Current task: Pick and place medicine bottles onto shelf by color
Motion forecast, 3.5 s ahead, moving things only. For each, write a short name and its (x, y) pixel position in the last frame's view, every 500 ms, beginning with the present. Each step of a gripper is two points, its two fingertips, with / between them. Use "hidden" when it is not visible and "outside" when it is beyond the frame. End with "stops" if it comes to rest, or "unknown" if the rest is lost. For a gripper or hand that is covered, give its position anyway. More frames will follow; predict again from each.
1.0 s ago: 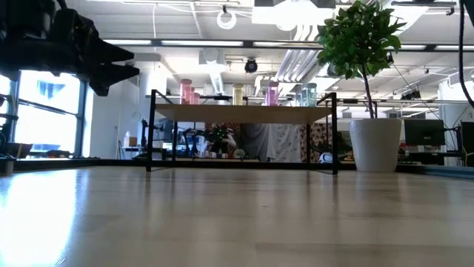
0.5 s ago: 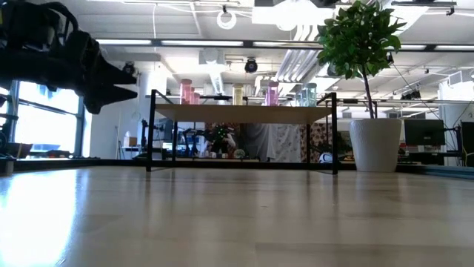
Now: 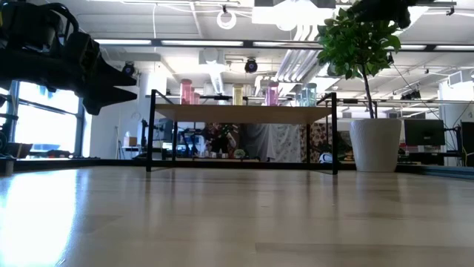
robot's right gripper: (349, 14)/(352, 22) (352, 52)/(352, 62) (351, 87)/(351, 96) (354, 107)/(355, 116) stops

